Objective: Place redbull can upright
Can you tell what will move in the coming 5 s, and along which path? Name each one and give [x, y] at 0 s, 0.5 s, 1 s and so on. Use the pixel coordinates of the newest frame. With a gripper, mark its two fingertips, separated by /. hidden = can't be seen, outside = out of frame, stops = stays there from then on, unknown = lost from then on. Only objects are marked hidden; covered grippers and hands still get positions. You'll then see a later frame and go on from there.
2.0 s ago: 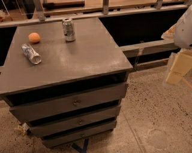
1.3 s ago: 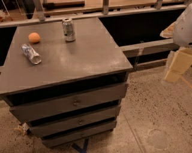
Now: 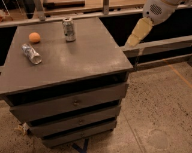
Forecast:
robot gripper with yellow fingers: [126, 48]/[135, 39] [123, 47]/[133, 37] [119, 45]/[132, 35] [101, 41]/[122, 32] [83, 37]/[112, 29] [64, 35]/[101, 27] [45, 34]/[87, 27] [41, 35]/[84, 27] [32, 35]/[75, 29] [23, 36]/[64, 31] [13, 40]/[53, 33]

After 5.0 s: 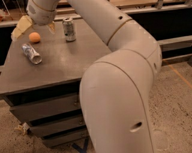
slim blue and silver Red Bull can: [31, 54] [31, 54] [31, 54] [31, 54] [31, 54] [31, 54] [31, 54] [31, 54] [31, 54] [27, 53] [20, 47]
robot gripper with yellow fingers: [13, 40]/[53, 33] [9, 43]/[48, 36] [6, 46]/[44, 37] [6, 49]/[44, 39] [8, 52]/[44, 41] [9, 53]/[45, 42] [9, 54]/[44, 42] [13, 56]/[42, 45] [22, 58]/[35, 49] [21, 54]/[29, 47] [11, 48]/[20, 40]

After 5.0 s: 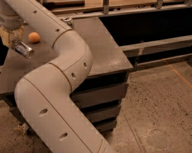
slim blue and silver Red Bull can: [20, 47] [24, 32] [37, 16] [48, 15] [58, 22] [67, 27] [68, 29] [68, 29] [67, 29] [66, 34] [65, 38]
robot gripper with yellow fingers: [11, 48]/[20, 40] [14, 30]/[23, 23] [24, 12]/[33, 6] [36, 10]/[43, 4] [47, 17]/[54, 10] [57, 22]/[62, 14] [59, 23]/[64, 15] [59, 23]/[64, 15] [58, 24]/[64, 16] [58, 28]/[65, 20] [57, 33]/[65, 25]

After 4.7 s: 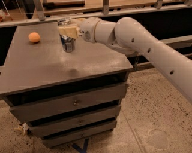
slim blue and silver Red Bull can: [66, 35] [65, 39] [64, 44] [64, 49] [64, 51] stops
robot gripper with yellow fingers: [58, 30]/[65, 22] [57, 35]/[65, 27] [56, 40]/[65, 32] [56, 45]/[66, 37] [56, 47]/[65, 39] [55, 47]/[64, 40] [55, 47]/[64, 39] [53, 48]/[68, 37] [47, 56]/[77, 32] [53, 55]/[81, 31] [63, 55]/[90, 31]

